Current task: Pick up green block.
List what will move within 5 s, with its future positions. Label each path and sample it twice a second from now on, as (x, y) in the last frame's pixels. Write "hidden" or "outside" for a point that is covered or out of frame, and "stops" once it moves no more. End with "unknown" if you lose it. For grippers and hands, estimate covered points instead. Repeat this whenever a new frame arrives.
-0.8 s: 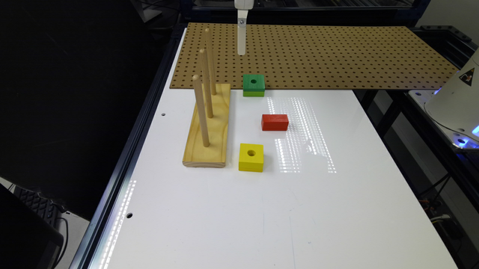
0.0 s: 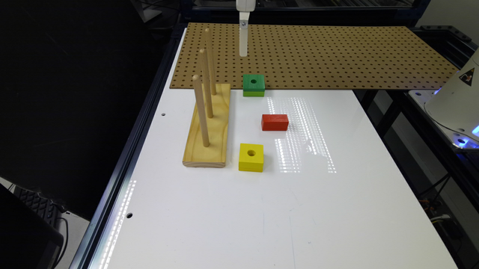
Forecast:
gripper: (244, 49) (248, 50) (252, 50) (258, 51) (275, 49) (274, 49) (274, 55) (272, 64) (268, 73) (264, 71) (263, 74)

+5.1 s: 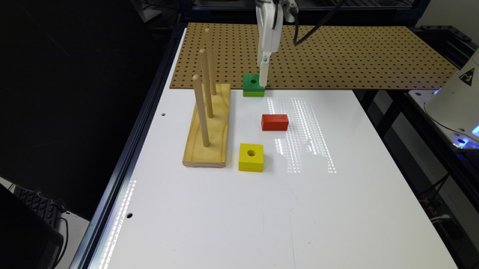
gripper: (263, 75) (260, 85) (260, 85) (259, 85) (261, 89) (260, 91) (260, 91) (254, 91) (252, 91) (252, 90) (253, 81)

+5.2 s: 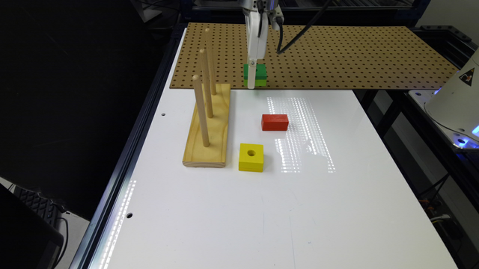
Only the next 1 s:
green block: (255, 75) (257, 60) (258, 48)
gripper: (252, 80) (254, 64) (255, 53)

